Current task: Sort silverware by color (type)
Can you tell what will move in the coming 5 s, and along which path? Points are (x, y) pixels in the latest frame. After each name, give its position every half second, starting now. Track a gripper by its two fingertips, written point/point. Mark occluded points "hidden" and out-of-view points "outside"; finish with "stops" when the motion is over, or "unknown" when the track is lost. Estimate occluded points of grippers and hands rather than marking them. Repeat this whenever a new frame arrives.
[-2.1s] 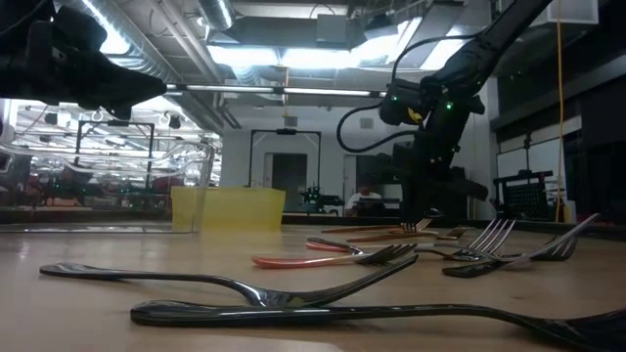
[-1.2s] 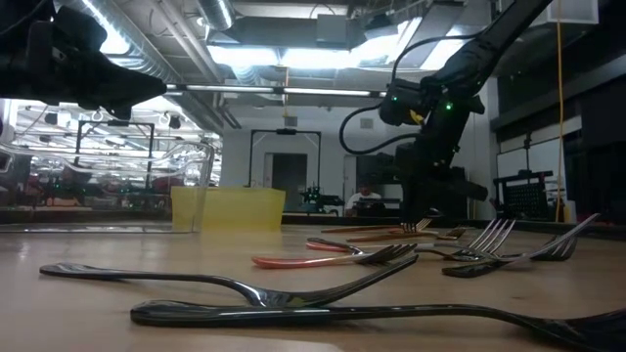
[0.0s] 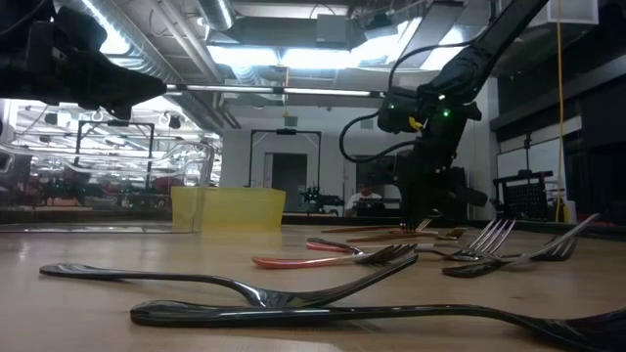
red-handled fork: (411, 229) (410, 229) (407, 224) (393, 201) (353, 158) (314, 116) (297, 88) (281, 57) (275, 38) (275, 38) (271, 29)
robot's left gripper: (165, 89)/(162, 86) (165, 89)/(162, 86) (165, 89)/(162, 86) (165, 89)/(162, 86) (169, 80)/(166, 76) (165, 41)/(164, 36) (168, 28)/(167, 23) (201, 35)/(201, 30) (240, 41)/(240, 37) (264, 53)/(265, 50) (265, 57)/(266, 54)
robot's right gripper: (410, 237)/(406, 235) (409, 237)/(409, 237) (408, 234)/(408, 234) (389, 203)/(389, 203) (349, 161)/(349, 161) (306, 103)/(306, 103) (292, 66)/(292, 66) (277, 36)/(277, 36) (273, 19)/(273, 19) (273, 19)/(273, 19) (271, 8)/(271, 8)

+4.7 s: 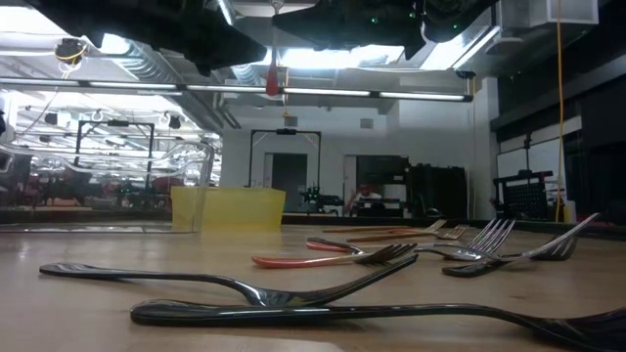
red-handled fork: (275, 38) (269, 22) (268, 14) (268, 14) (268, 14) (266, 18) (245, 35) (192, 75) (129, 129) (98, 158) (83, 185)
robot's left gripper: (265, 57)/(266, 54) (266, 54)/(267, 51) (268, 46)/(268, 43) (268, 45)/(268, 44) (268, 45)/(268, 45) (268, 46)/(268, 46) (241, 62)/(241, 62) (164, 109)/(164, 108) (83, 152)/(83, 152) (57, 167)/(57, 167) (41, 191)/(41, 191)
robot's right gripper: (273, 19)/(273, 19) outside outside outside outside (268, 8)/(269, 12) (303, 29)/(302, 32) (312, 53)/(311, 55) (314, 56)/(313, 58) (314, 57)/(313, 58) (321, 75)/(321, 74)

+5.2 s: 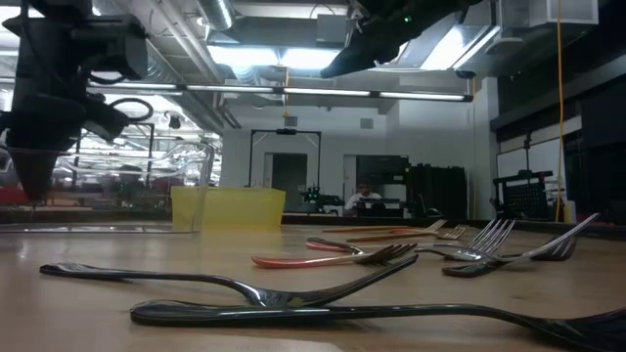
red-handled fork: (76, 197) (72, 210) (72, 218) stops
robot's left gripper: (34, 199)/(34, 199) (25, 208)/(25, 208) (25, 208)/(26, 208) (38, 195)/(38, 194) (94, 144)/(95, 142) (136, 106)/(136, 103) (140, 108)/(141, 106) (146, 108)/(146, 106) (146, 108)/(147, 106) (147, 108)/(148, 105) (162, 103)/(163, 100)
robot's right gripper: (322, 76)/(322, 76) (322, 76)/(322, 76) (323, 78)/(323, 78) (350, 110)/(350, 109) (384, 134)/(385, 133) (411, 172)/(414, 174) (422, 203)/(426, 205) (420, 213)/(424, 214) (415, 222)/(419, 224) (419, 236)/(423, 236) (421, 237)/(422, 237)

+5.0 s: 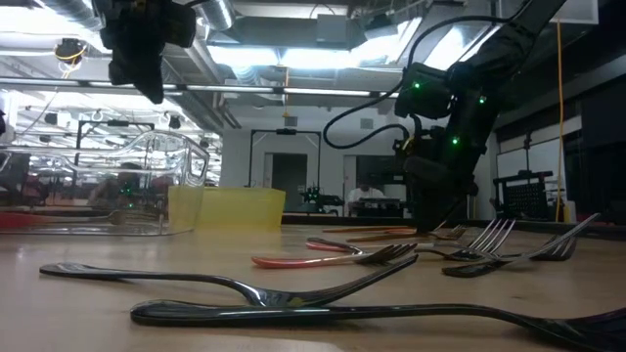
red-handled fork: (425, 233) (423, 233) (393, 194) (360, 144) (356, 129) (356, 126) (354, 126) (352, 126) (347, 125) (342, 122) (341, 121)
robot's left gripper: (162, 103)/(163, 100) (187, 91)/(188, 88) (223, 68)/(224, 64) (257, 50)/(257, 48) (285, 73)/(285, 69) (314, 83)/(316, 79) (312, 85)/(313, 78) (307, 91)/(308, 84) (306, 93)/(307, 85) (300, 99)/(301, 92) (300, 97)/(301, 94)
robot's right gripper: (421, 237)/(422, 237) (421, 236)/(421, 236) (375, 195)/(375, 195) (335, 137)/(335, 137) (335, 124)/(335, 124) (335, 121)/(335, 121) (333, 120)/(333, 120) (333, 121)/(333, 121) (330, 119)/(330, 119) (323, 112)/(323, 112) (323, 112)/(323, 112)

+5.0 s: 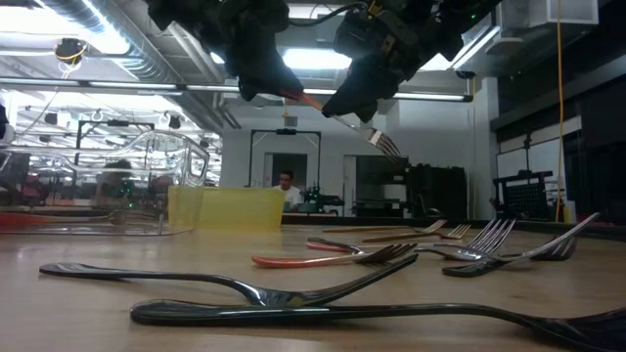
red-handled fork: (341, 121) (339, 121) (337, 122) (295, 103) (252, 83) (214, 84) (180, 114) (147, 144) (130, 162) (118, 176) (103, 180)
robot's left gripper: (300, 97)/(301, 94) (301, 95)/(301, 95) (300, 96)/(300, 96) (293, 89)/(293, 89) (230, 57)/(230, 57) (149, 41)/(149, 41) (112, 57)/(112, 57) (117, 106)/(117, 106) (101, 141)/(101, 141) (78, 149)/(78, 149) (56, 154)/(55, 153)
robot's right gripper: (323, 112)/(323, 112) (323, 112)/(323, 112) (323, 115)/(323, 117) (325, 106)/(323, 113) (335, 82)/(335, 88) stops

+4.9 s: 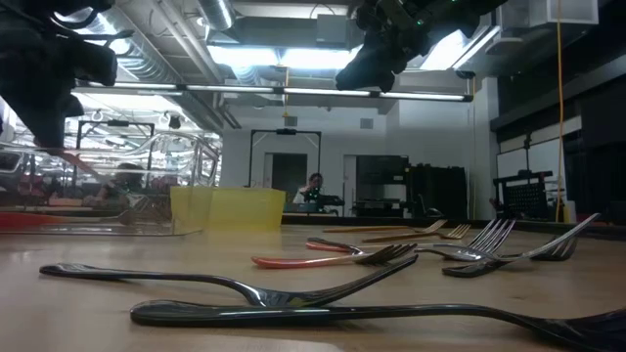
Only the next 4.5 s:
red-handled fork: (104, 179) (99, 182) (89, 194) (83, 198) (82, 205) (80, 211) (78, 217) stops
robot's left gripper: (56, 153)/(55, 153) (45, 162)/(44, 162) (33, 181)/(32, 181) (27, 194)/(26, 194) (23, 202)/(22, 202) (24, 203)/(24, 203) (26, 202)/(21, 203) (24, 202)/(18, 203) (50, 177)/(46, 176) (98, 136)/(95, 132)
robot's right gripper: (336, 81)/(337, 87) (336, 81)/(337, 87) (336, 81)/(337, 87) (336, 81)/(337, 87) (336, 81)/(337, 87) (336, 81)/(337, 87) (336, 81)/(337, 87) (336, 81)/(337, 87) (337, 86)/(338, 91) (358, 110)/(358, 114)

